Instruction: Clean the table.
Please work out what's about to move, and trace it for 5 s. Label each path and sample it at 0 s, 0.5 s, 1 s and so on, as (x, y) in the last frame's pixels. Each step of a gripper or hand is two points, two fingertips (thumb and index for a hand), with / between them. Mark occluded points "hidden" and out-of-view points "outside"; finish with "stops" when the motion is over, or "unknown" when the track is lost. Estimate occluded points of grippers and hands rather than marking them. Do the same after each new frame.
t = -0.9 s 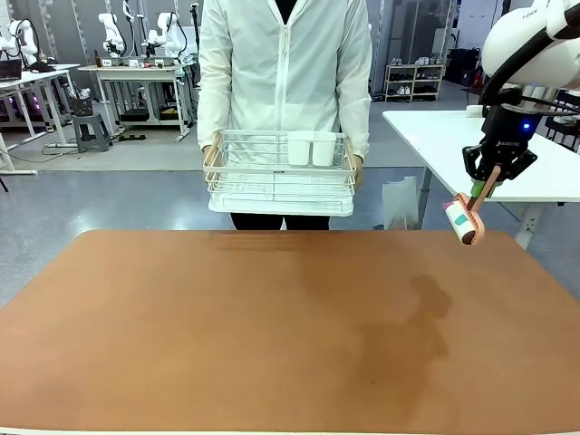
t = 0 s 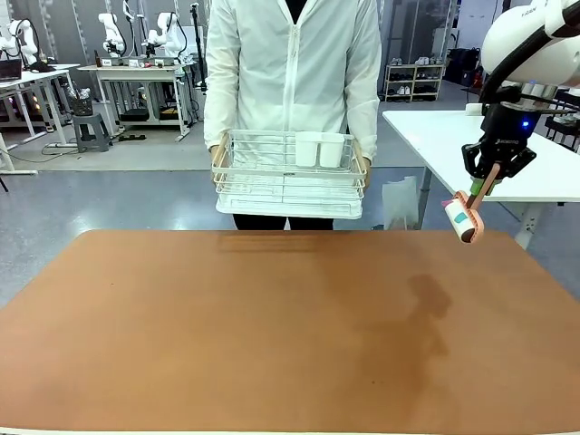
white wire dish rack: (289, 174) (302, 173) (295, 176) (286, 208) (290, 238) (288, 242) (287, 246) stops
human hand on the left: (217, 158)/(217, 181) (231, 154)/(230, 177) (230, 151)/(227, 176) (203, 185)/(200, 213) (196, 212)/(190, 240) (209, 209)/(207, 229) (223, 205)/(224, 218) (239, 202)/(239, 214) (241, 200)/(241, 212) (222, 201)/(222, 212) (229, 204)/(231, 215)
human hand on the right: (364, 168)/(363, 189) (378, 167)/(376, 188) (374, 163)/(370, 188) (372, 180)/(375, 207) (383, 200)/(389, 228) (371, 200)/(374, 222) (358, 200)/(359, 215) (357, 199)/(359, 212) (353, 197)/(355, 211) (336, 197)/(336, 210) (335, 195)/(334, 209)

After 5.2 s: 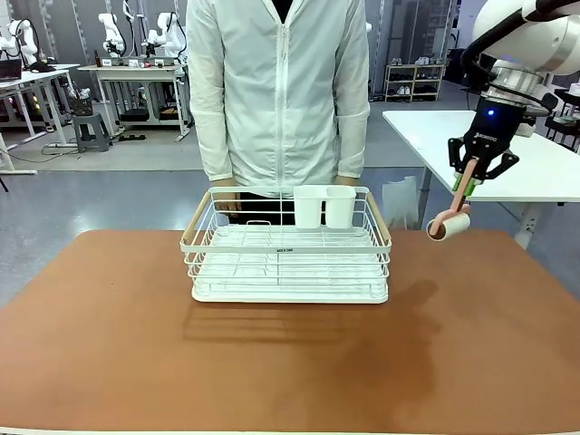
pink-handled lint roller: (452, 211) (440, 215) (444, 231) (447, 235) (446, 244) (446, 247) (447, 252) (448, 260) stops
robot's right gripper: (470, 196)/(461, 193) (451, 197)/(446, 192) (453, 221)/(449, 215) (455, 226)/(453, 220) (454, 233)/(452, 226) (464, 248)/(453, 219) (480, 252)/(465, 225) stops

